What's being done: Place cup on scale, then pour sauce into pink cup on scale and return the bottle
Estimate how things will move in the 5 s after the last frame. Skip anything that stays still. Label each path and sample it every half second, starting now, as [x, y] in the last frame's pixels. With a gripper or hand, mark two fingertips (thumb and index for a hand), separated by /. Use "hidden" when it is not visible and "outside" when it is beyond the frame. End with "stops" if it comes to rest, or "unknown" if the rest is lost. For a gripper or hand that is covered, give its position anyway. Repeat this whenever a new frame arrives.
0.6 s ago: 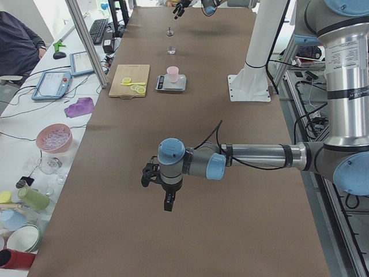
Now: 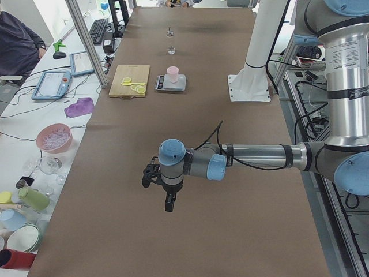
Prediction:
hand on the left: outside outside outside [38, 42]/[44, 45] [39, 30]/[45, 33] [40, 18]/[46, 20] [38, 15]/[43, 18] [37, 17]/[43, 19] [39, 18]/[45, 21] [40, 19]/[48, 22] [42, 20]/[49, 23]
hand on the right: [40, 55]/[43, 58] [38, 53]/[42, 57] [36, 50]/[40, 55] [36, 44]/[40, 49] [39, 32]/[42, 37] [42, 20]/[45, 26] [41, 17]/[43, 24] [40, 20]/[42, 26] [39, 22]/[42, 29] [39, 24]/[42, 32] [39, 25]/[42, 34]
robot's left gripper: [171, 209]/[175, 189] [173, 211]/[177, 191] [175, 213]/[178, 193] [179, 210]/[181, 190] [178, 202]/[179, 182] [175, 200]/[177, 180] [173, 199]/[175, 179] [173, 200]/[175, 180] [173, 201]/[174, 181] [168, 200]/[170, 180] [167, 200]/[169, 180]
robot's right gripper: [171, 8]/[171, 4] [173, 9]/[173, 4] [179, 7]/[179, 2] [182, 7]/[182, 2] [180, 7]/[180, 1] [180, 4]/outside stops

